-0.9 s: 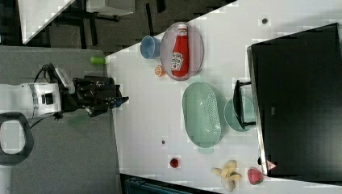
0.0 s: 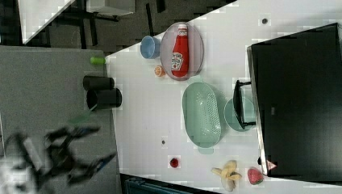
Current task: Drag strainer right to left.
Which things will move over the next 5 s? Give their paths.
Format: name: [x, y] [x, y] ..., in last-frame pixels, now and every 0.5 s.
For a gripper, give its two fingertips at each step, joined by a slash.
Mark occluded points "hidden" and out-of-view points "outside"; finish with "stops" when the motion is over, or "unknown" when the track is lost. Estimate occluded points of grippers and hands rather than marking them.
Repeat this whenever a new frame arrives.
green oval strainer: [202, 115] [202, 115] [203, 115] [203, 115] [194, 114] [186, 114] [178, 114] [169, 113] [160, 113] [151, 115] [144, 114]
robot gripper: [100, 128]/[115, 155] [132, 119]/[144, 144] [165, 109]/[173, 132] [198, 100]/[201, 121] [190, 104]/[193, 124] [181, 106]/[183, 126] [172, 107]/[174, 126] [165, 104]/[166, 123] [157, 104]/[158, 122] [149, 107]/[150, 124] [143, 106]/[143, 123]

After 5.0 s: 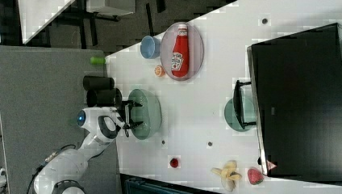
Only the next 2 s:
robot gripper: [143, 106]/[143, 122] [141, 111]/[142, 128] [130, 113]/[133, 131] [105, 108]/[112, 129] [84, 105]/[96, 128]

